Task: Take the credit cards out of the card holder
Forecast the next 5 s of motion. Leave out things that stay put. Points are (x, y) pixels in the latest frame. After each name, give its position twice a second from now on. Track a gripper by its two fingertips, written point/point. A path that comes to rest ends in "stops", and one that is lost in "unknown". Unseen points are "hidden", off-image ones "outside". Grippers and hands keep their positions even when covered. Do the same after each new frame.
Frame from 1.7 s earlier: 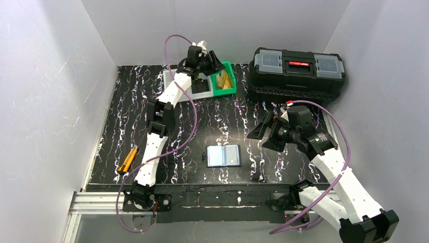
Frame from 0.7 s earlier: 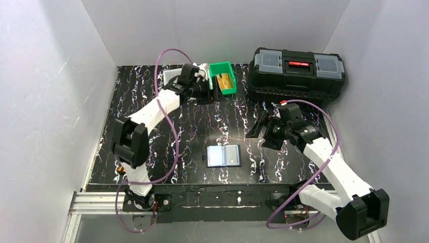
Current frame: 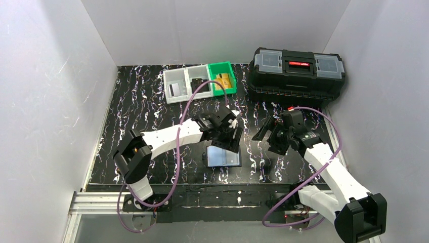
open card holder with clear sleeves: (223, 156) (224, 156) (224, 156) (225, 156) (226, 156) (226, 156) (225, 156) (227, 155) (231, 152) stops
robot's left gripper: (226, 147)/(237, 151) (225, 156)/(236, 161) (227, 158)/(232, 160) (230, 158)/(230, 158) (229, 158)/(229, 158) (230, 158)/(230, 158) (230, 158)/(230, 158) (225, 156)/(229, 157) (216, 152)/(219, 153) (209, 149)/(212, 150) (207, 149)/(212, 150)
robot's right gripper: (253, 138)/(268, 148) (252, 141)/(266, 152) (250, 141)/(264, 152) (247, 142)/(259, 152) (237, 149)/(243, 155) (234, 152)/(239, 156) (235, 156)/(236, 156) (237, 152)/(237, 152) (237, 147)/(237, 147) (226, 146)/(226, 146) (217, 141)/(227, 146)

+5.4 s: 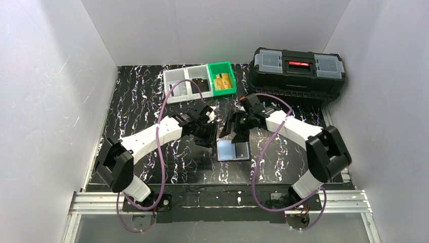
robot's left gripper: (211, 146)/(216, 147) (231, 147)/(236, 147) (236, 149)/(241, 149) (236, 150)/(240, 150) (235, 151)/(239, 150) (234, 151)/(238, 151) (234, 151)/(237, 151) (234, 152)/(235, 151) (233, 152)/(233, 152) (230, 151)/(230, 151) (229, 151)/(230, 151)
robot's right gripper: (220, 136)/(232, 142) (238, 143)/(250, 149) (242, 148)/(250, 152) (243, 151)/(249, 153) (245, 153)/(247, 153) (245, 153)/(246, 153) (244, 154)/(244, 154) stops

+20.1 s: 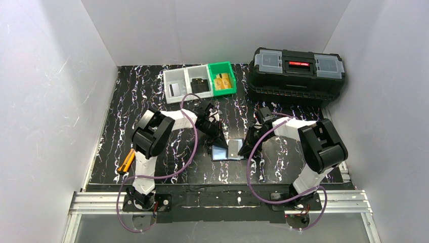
black credit card: (233, 149) (229, 148) (223, 146) (221, 144) (218, 143) (220, 138) (225, 126) (224, 124) (222, 123) (222, 121) (223, 115)
robot's left gripper: (227, 148)/(227, 148) (222, 145)/(222, 145) (220, 144)/(220, 144) (216, 140)/(216, 140) (213, 140)/(213, 140) (217, 133)/(217, 133) (220, 123)/(220, 123) (219, 123)/(219, 123) (219, 125)/(220, 122) (221, 118)/(221, 118) (212, 86)/(212, 86)
robot's right gripper: (239, 153)/(241, 155) (240, 154)/(241, 154) (239, 148)/(246, 152) (240, 145)/(250, 150) (235, 141)/(247, 148) (227, 131)/(234, 139) (225, 127)/(228, 132) (225, 126)/(225, 126) (222, 125)/(222, 125) (219, 117)/(227, 130) (233, 120)/(246, 130)

